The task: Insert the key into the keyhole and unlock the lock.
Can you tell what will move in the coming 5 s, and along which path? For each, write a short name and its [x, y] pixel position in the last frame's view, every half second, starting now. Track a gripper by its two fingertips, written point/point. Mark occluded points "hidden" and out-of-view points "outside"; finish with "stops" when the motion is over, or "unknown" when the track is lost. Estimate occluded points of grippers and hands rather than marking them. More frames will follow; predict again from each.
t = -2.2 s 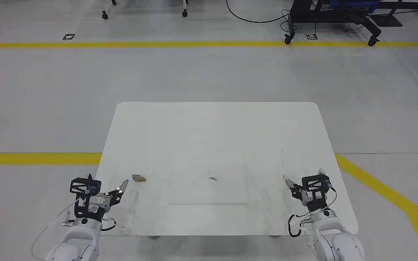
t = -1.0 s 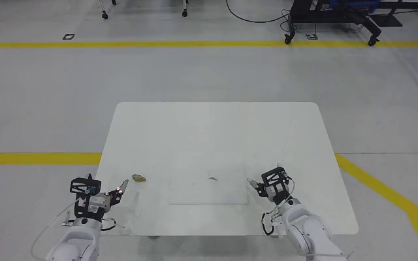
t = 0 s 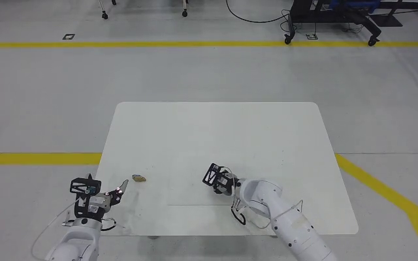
white paper sheet: [208, 179] [213, 175] [217, 171] stops
robot's left gripper: [87, 176]/[130, 182] [87, 176]/[130, 182] [87, 176]/[130, 182] [87, 176]/[130, 182] [98, 173]/[140, 182] [159, 170]/[186, 199] [170, 161]/[198, 186] [175, 160]/[202, 184] [175, 160]/[202, 182] [178, 159]/[206, 182] [190, 164]/[213, 189]
robot's right gripper: [207, 180]/[210, 175] [213, 170]/[213, 169] [220, 163]/[220, 163] [219, 163]/[219, 163] [217, 163]/[218, 162] [218, 166]/[218, 166] [216, 170]/[216, 170] [217, 169]/[217, 169] [224, 160]/[224, 160] [226, 161]/[227, 160] [228, 158]/[229, 158]

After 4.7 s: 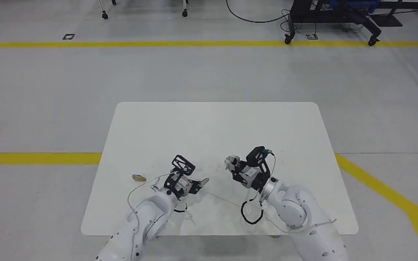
small silver key: [227, 166] [231, 164] [227, 163] [222, 165] [218, 166] stops
robot's left gripper: [181, 159]/[210, 181] [188, 163]/[211, 186] [201, 166]/[203, 180] [216, 170]/[215, 173] [218, 171]/[218, 173] [219, 172]/[219, 173] [219, 172]/[219, 173] [218, 171]/[218, 171] [216, 171]/[216, 171] [216, 172]/[216, 173] [211, 166]/[211, 166]
robot's right gripper: [224, 161]/[225, 161] [228, 158]/[229, 158] [226, 155]/[226, 155] [221, 157]/[221, 157] [216, 161]/[216, 161] [216, 161]/[216, 160] [217, 160]/[217, 160] [217, 160]/[217, 160] [215, 164]/[218, 161] [215, 165]/[216, 165] [214, 168]/[215, 168]

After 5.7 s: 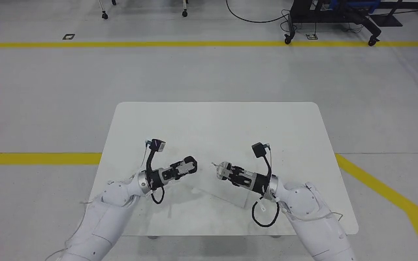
small silver key: [216, 165] [216, 165] [216, 165] [216, 165] [216, 165] [216, 165] [216, 165] [216, 165] [215, 165] [214, 162] [217, 153]
brass padlock: hidden hidden hidden [139, 177] [139, 177] [139, 177] [140, 175] [145, 165] [151, 156] [158, 153] [174, 148]
robot's left gripper: [196, 162]/[192, 165] [147, 182]/[162, 202] [128, 165]/[153, 178] [126, 166]/[144, 202] [133, 160]/[142, 196] [136, 166]/[141, 183] [140, 175]/[141, 176] [143, 172]/[143, 172] [150, 155]/[150, 156] [161, 151]/[162, 151] [168, 143]/[168, 143]
robot's right gripper: [216, 169]/[216, 169] [216, 169]/[216, 169] [216, 169]/[216, 169] [216, 169]/[216, 169] [216, 169]/[216, 169] [216, 169]/[216, 169] [216, 169]/[216, 169] [216, 169]/[216, 169] [216, 169]/[216, 169] [218, 159]/[218, 159] [217, 161]/[217, 161]

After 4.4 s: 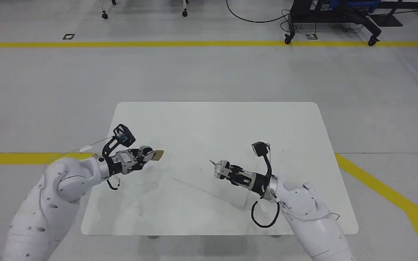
small silver key: [214, 163] [218, 156] [213, 140] [207, 145] [203, 152] [212, 155] [203, 162] [195, 168] [195, 166] [211, 161] [217, 159]
brass padlock: [155, 155] [168, 147] [195, 153] [197, 158] [191, 159] [174, 147] [182, 149] [185, 142] [185, 142] [193, 146] [192, 145]
robot's left gripper: [154, 153]/[155, 153] [166, 144]/[166, 144] [195, 151]/[195, 151] [198, 151]/[198, 151] [196, 148]/[196, 148] [181, 139]/[181, 139] [188, 141]/[187, 141] [190, 134]/[190, 133] [190, 133]/[190, 133] [198, 139]/[198, 139] [197, 136]/[196, 136]
robot's right gripper: [215, 168]/[215, 167] [219, 161]/[219, 161] [215, 141]/[215, 141] [206, 150]/[205, 150] [207, 158]/[206, 158] [213, 160]/[213, 160] [205, 168]/[205, 168] [195, 173]/[195, 173] [196, 171]/[196, 171] [210, 166]/[210, 166] [220, 164]/[220, 164]

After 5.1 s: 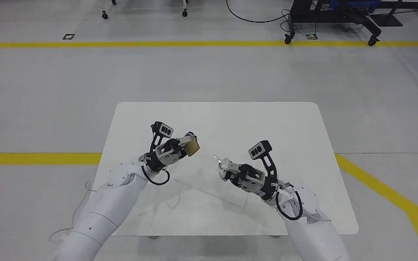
small silver key: [217, 159] [222, 159] [226, 159] [225, 159] [229, 153] [228, 152] [226, 150] [226, 148] [226, 146] stops
brass padlock: [191, 145] [191, 145] [191, 145] [193, 143] [202, 132] [204, 131] [207, 129] [211, 129] [216, 130] stops
robot's left gripper: [197, 136]/[196, 136] [197, 136]/[196, 136] [197, 136]/[196, 136] [197, 136]/[196, 136] [205, 123]/[205, 123] [214, 123]/[214, 123] [214, 123]/[214, 123] [214, 118]/[214, 118] [220, 120]/[220, 120] stops
robot's right gripper: [220, 164]/[220, 164] [229, 160]/[229, 161] [230, 160]/[230, 160] [229, 160]/[229, 160] [233, 154]/[233, 154] [230, 153]/[229, 153] [228, 154]/[228, 154] [229, 149]/[229, 149] [229, 147]/[229, 147] stops

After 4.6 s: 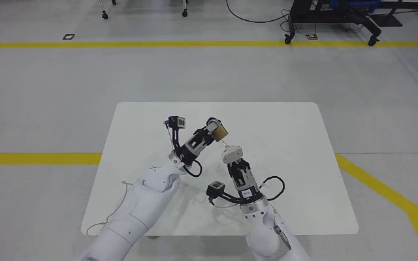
small silver key: [226, 145] [227, 144] [228, 144] [228, 144] [228, 144] [230, 148] [228, 153] stops
brass padlock: [218, 131] [219, 131] [219, 132] [220, 132] [221, 132] [218, 132] [218, 133] [220, 137] [223, 141] stops
robot's left gripper: [220, 120]/[220, 120] [221, 120]/[221, 120] [221, 120]/[221, 120] [222, 122]/[221, 122] [223, 123]/[222, 122] [219, 121]/[219, 121] [219, 122]/[219, 122] [225, 129]/[225, 129] [228, 133]/[228, 133] stops
robot's right gripper: [230, 146]/[230, 146] [229, 145]/[229, 145] [232, 144]/[232, 144] [231, 144]/[231, 144] [227, 146]/[227, 146] [230, 149]/[229, 149] [232, 152]/[232, 152] [225, 159]/[225, 159] [228, 158]/[228, 158] stops

